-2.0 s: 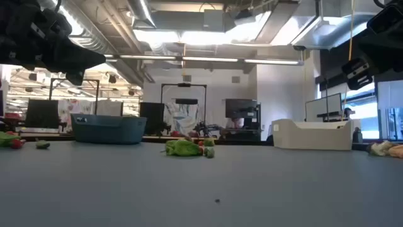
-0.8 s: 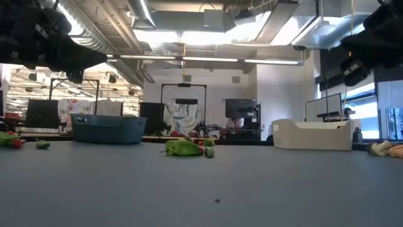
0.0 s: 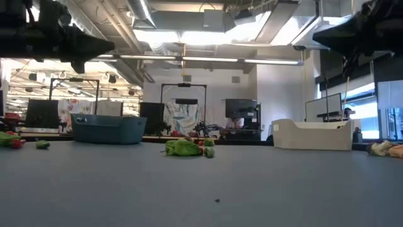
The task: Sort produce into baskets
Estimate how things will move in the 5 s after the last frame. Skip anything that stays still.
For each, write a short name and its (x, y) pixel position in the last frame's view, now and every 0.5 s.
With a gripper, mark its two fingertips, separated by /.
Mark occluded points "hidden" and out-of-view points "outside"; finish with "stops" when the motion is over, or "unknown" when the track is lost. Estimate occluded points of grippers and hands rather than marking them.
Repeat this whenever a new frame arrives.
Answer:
small green chili pepper: (209, 153) (209, 153) (209, 153) (209, 153) (209, 153) (211, 152) (218, 152) (225, 151) (209, 146) stops
robot's left gripper: (115, 47)/(115, 47) (121, 60)/(121, 60) (122, 63)/(122, 63) (122, 62)/(122, 62) (122, 62)/(122, 62) (122, 63)/(122, 62) (122, 64)/(122, 64) (121, 65)/(121, 65) (122, 64)/(122, 64) (121, 70)/(121, 70) (120, 74)/(120, 73)
robot's right gripper: (312, 36)/(312, 37) (276, 60)/(276, 61) (227, 83)/(227, 84) (208, 99)/(210, 106) (214, 126)/(217, 131) (202, 145)/(209, 150) (211, 149)/(215, 150) (237, 139)/(234, 137) (229, 155)/(226, 152) (238, 130)/(235, 128) (213, 136)/(216, 134)

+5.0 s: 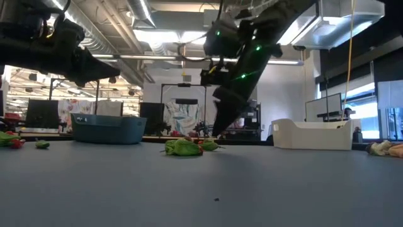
small green chili pepper: (210, 146) (210, 146) (222, 128) (257, 96) (279, 95) (299, 118) hidden hidden hidden hidden hidden
robot's right gripper: (213, 136)/(216, 134) (211, 151)/(212, 150) (223, 132)/(223, 131) (262, 94)/(262, 94) (289, 99)/(289, 99) (303, 121)/(304, 121) (303, 126)/(306, 126) (264, 102)/(268, 104) (228, 80)/(230, 84) (202, 108)/(204, 111) (189, 134)/(194, 137)

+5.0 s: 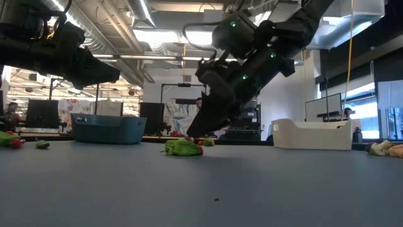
red chili pepper: (200, 151) (200, 151) (200, 151) (202, 151) (224, 128) (245, 106) (268, 92) (292, 100) (314, 119) hidden hidden
robot's right gripper: (189, 134)/(194, 137) (189, 147)/(195, 150) (190, 149)/(197, 152) (197, 157)/(199, 158) (207, 140)/(207, 140) (231, 103)/(231, 103) (265, 87)/(265, 87) (289, 103)/(289, 103) (311, 124)/(312, 123) (316, 127)/(316, 127) (309, 126)/(315, 125)

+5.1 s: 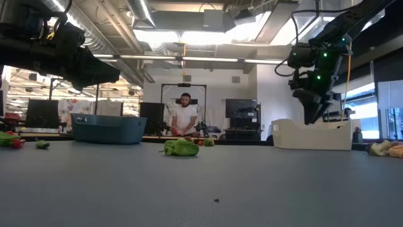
green bell pepper: (173, 148) (173, 148) (173, 148) (173, 148) (173, 148) (173, 148) (175, 148) (179, 148) (180, 132) (172, 94) (168, 88)
green bell pepper: (186, 148) (186, 148) (186, 148) (186, 148) (186, 148) (186, 148) (188, 148) (194, 148) (199, 148) stops
robot's right gripper: (305, 123)/(311, 122) (270, 101)/(274, 102) (244, 85)/(247, 88) (223, 93)/(226, 96) (203, 96)/(206, 101) (178, 109)/(181, 115) (173, 144)/(176, 145) (180, 150)/(181, 150) (181, 114)/(181, 114) (173, 86)/(173, 86) (170, 81)/(170, 81)

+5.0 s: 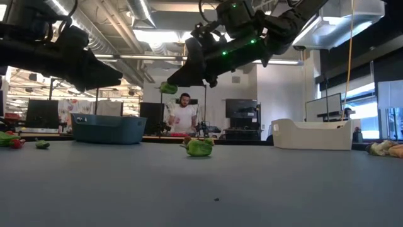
green bell pepper: (168, 88) (166, 85) (166, 85) (166, 84) (162, 73) (159, 69) (152, 70) (124, 87) hidden hidden hidden
robot's left gripper: (121, 83)/(122, 77) (126, 82)/(126, 77) (127, 84)/(127, 80) (130, 79)/(131, 75) (153, 77)/(154, 73) (164, 75)/(164, 72) (161, 69)/(161, 69) (124, 90)/(125, 90) (115, 98)/(121, 100) (121, 91)/(129, 92) (142, 84)/(143, 79)
robot's right gripper: (170, 81)/(170, 81) (168, 78)/(168, 78) (168, 78)/(168, 78) (168, 77)/(168, 77) (164, 66)/(164, 66) (163, 61)/(163, 61) (164, 57)/(167, 61) (207, 88)/(212, 93) (214, 103)/(220, 106) (212, 101)/(217, 105) (211, 97)/(215, 103)

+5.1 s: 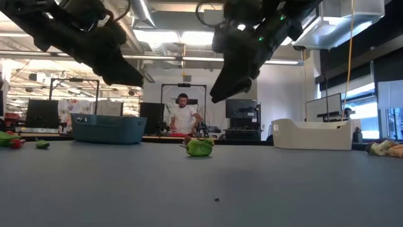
green bell pepper: (199, 148) (199, 148) (195, 148) (191, 135) (181, 107) (168, 89) (163, 80) (159, 82) (138, 94) (118, 107) hidden
robot's left gripper: (143, 84)/(142, 79) (143, 102)/(138, 97) (147, 110)/(141, 106) (159, 98)/(154, 95) (162, 95)/(160, 91) (168, 89)/(166, 86) (168, 82)/(166, 80) (165, 83)/(164, 83) (136, 92)/(138, 93) (117, 112)/(119, 113) (115, 111)/(122, 114)
robot's right gripper: (212, 94)/(214, 100) (209, 121)/(208, 123) (202, 155)/(201, 154) (196, 135)/(196, 135) (190, 116)/(190, 116) (172, 91)/(172, 91) (169, 86)/(169, 86) (172, 85)/(176, 88) (191, 91)/(195, 94) (199, 100)/(204, 100) (200, 100)/(205, 101)

